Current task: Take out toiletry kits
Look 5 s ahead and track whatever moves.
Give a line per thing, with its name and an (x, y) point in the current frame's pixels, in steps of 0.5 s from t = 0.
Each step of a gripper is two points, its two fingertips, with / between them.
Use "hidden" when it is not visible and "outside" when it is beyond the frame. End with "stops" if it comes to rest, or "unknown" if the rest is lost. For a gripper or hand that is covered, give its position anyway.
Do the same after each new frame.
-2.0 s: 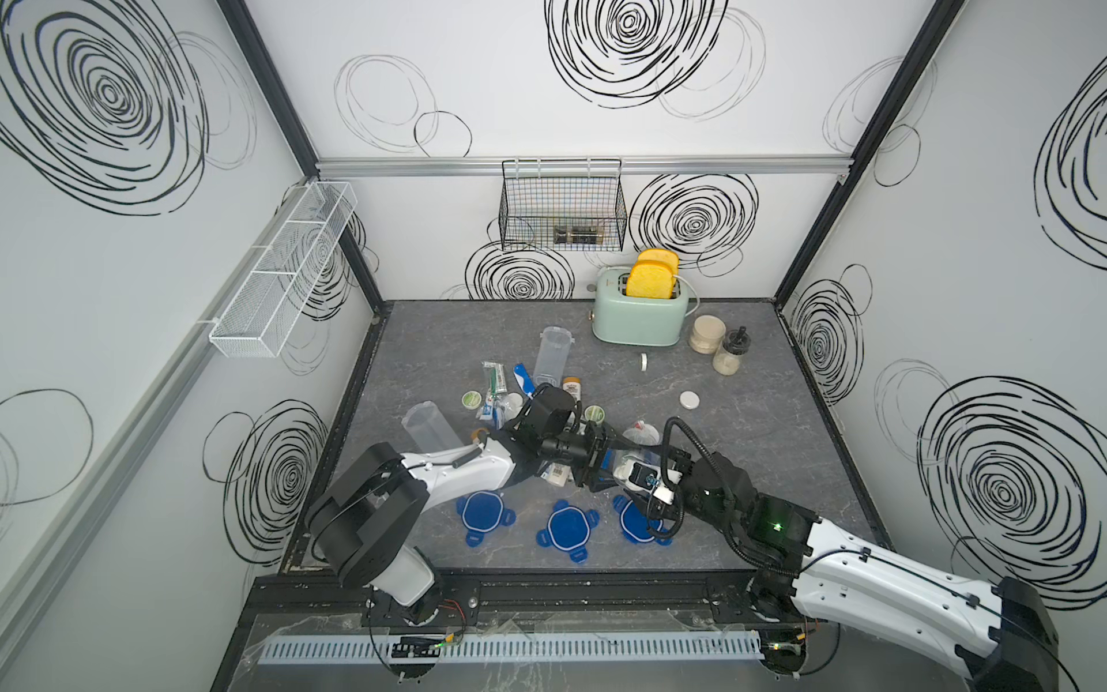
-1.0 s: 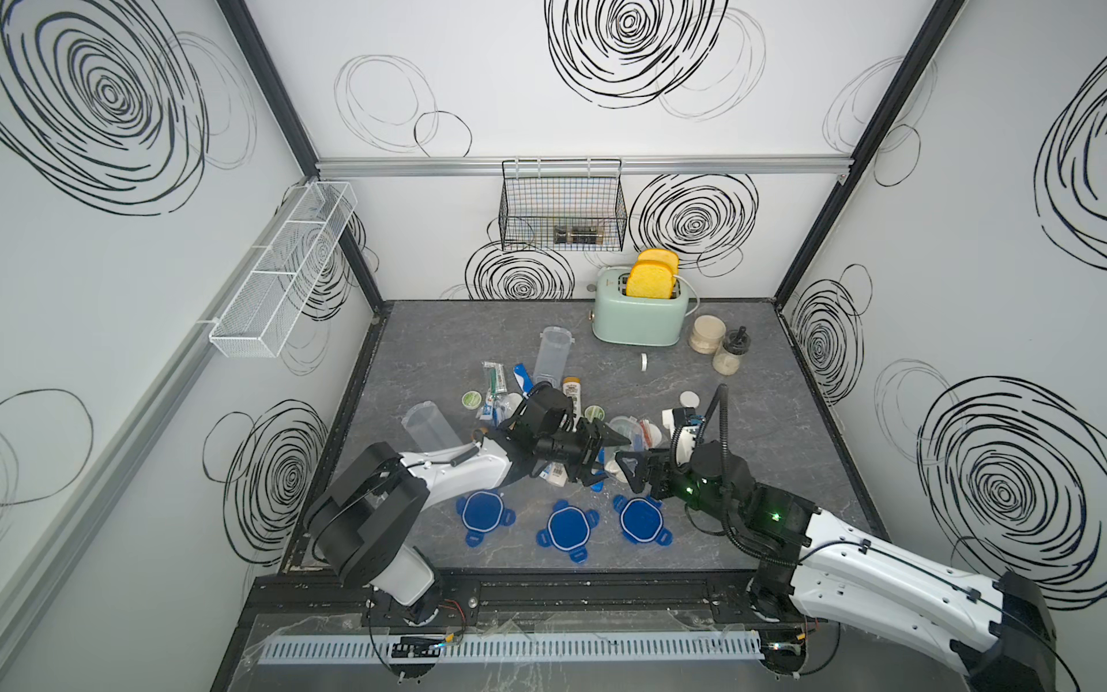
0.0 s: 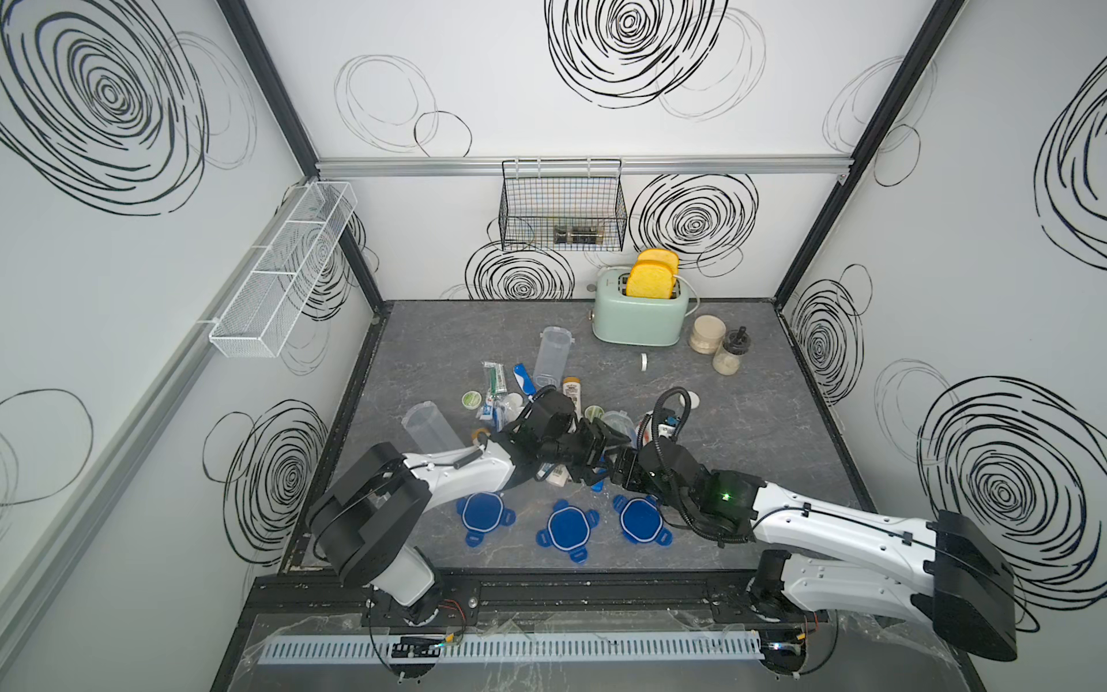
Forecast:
clear plastic container: (626, 436) (625, 434) (635, 435) (656, 439) (655, 434) (653, 425) stops
small white toothpaste tube: hidden hidden hidden hidden hidden hidden (652, 412) (651, 411) (645, 410) (628, 412) (628, 412)
robot's left gripper: (619, 470)/(631, 443) (623, 468)/(635, 441) (628, 473)/(644, 443) (619, 479)/(640, 449) (547, 436)/(574, 421) (492, 428)/(521, 421) (483, 434)/(513, 429) stops
robot's right gripper: (607, 453)/(637, 459) (614, 452)/(641, 456) (628, 454)/(653, 457) (653, 454)/(680, 460) (656, 444)/(684, 448) (646, 425)/(676, 424) (665, 420)/(695, 419) (663, 423)/(692, 423) (657, 425)/(687, 425) stops

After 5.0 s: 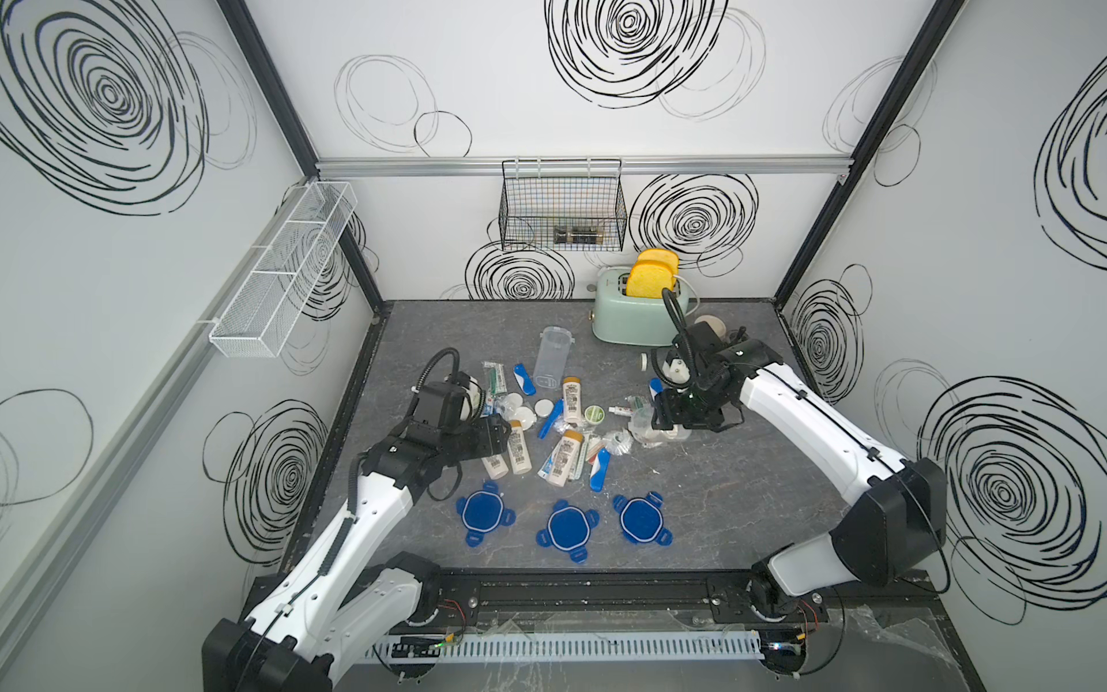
clear plastic container: (661, 420) (663, 423) (666, 426) (670, 436) (675, 450) (693, 436) (721, 413) (721, 415) (711, 424) (707, 420) (701, 422)
white bottle with orange cap: (656, 434) (650, 432) (645, 431) (638, 437) stops
robot's right gripper: (654, 426)/(683, 425) (657, 425)/(687, 424) (661, 431)/(691, 430) (666, 440)/(696, 439) (669, 455)/(699, 454) (672, 451)/(702, 450) (713, 422)/(746, 429) (714, 426)/(744, 435) (703, 434)/(731, 443) (698, 433)/(725, 443) (688, 443)/(714, 453)

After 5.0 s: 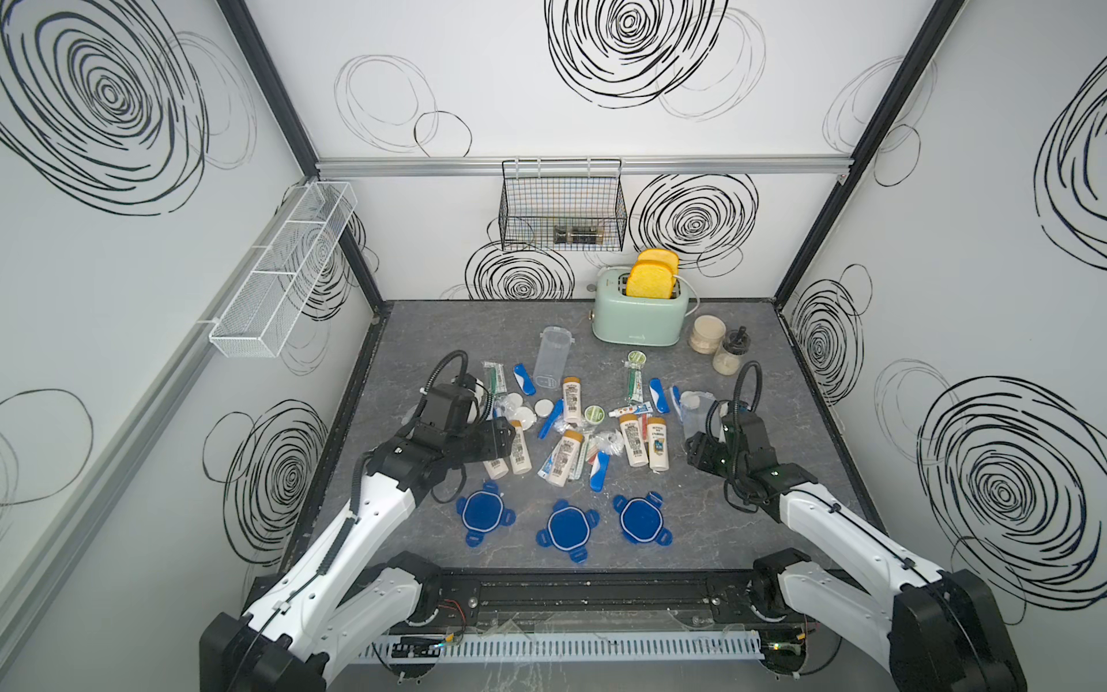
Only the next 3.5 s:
robot's left gripper: (482, 436)/(514, 432) (482, 436)/(515, 432) (482, 436)/(515, 432) (460, 425)/(496, 417) (437, 398)/(478, 385) (415, 404)/(455, 388) (416, 408)/(459, 400) (431, 392)/(473, 391)
robot's right gripper: (687, 444)/(714, 453) (683, 453)/(709, 463) (682, 460)/(713, 472) (691, 432)/(724, 443) (721, 393)/(765, 407) (743, 404)/(787, 422) (734, 397)/(777, 410) (719, 387)/(762, 393)

